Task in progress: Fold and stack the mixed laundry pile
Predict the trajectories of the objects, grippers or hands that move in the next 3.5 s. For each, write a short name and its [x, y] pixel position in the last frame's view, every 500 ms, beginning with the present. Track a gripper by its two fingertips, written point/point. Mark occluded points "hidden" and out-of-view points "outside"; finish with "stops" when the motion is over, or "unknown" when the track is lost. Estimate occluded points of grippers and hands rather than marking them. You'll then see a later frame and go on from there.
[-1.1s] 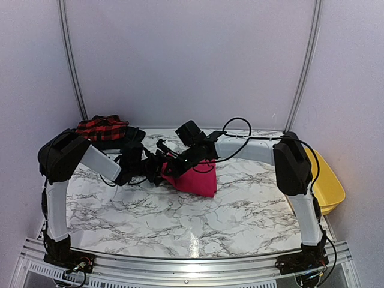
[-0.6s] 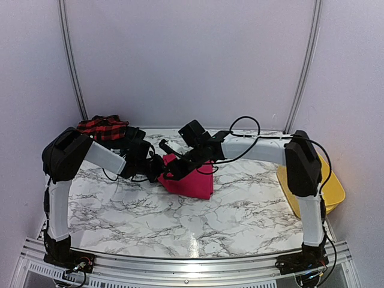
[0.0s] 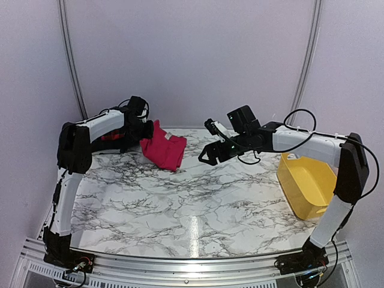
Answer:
pink folded shirt: [163, 148] [142, 136] [128, 123] [116, 117] [108, 118] [105, 121] [103, 125] [100, 127]
robot's left gripper: [151, 137]/[151, 137] [134, 124]/[134, 124] [123, 104]/[123, 104] [111, 102]/[111, 102] [93, 118]/[93, 117] [76, 126]/[91, 119] [71, 113]/[87, 105] [81, 137]/[96, 129]
robot's right gripper: [199, 159]/[214, 153] [200, 161]/[214, 155] [198, 162]/[212, 158] [198, 162]/[212, 158] [196, 166]/[211, 161] [197, 164]/[212, 158] [209, 157]/[224, 154] [224, 155]/[238, 154]

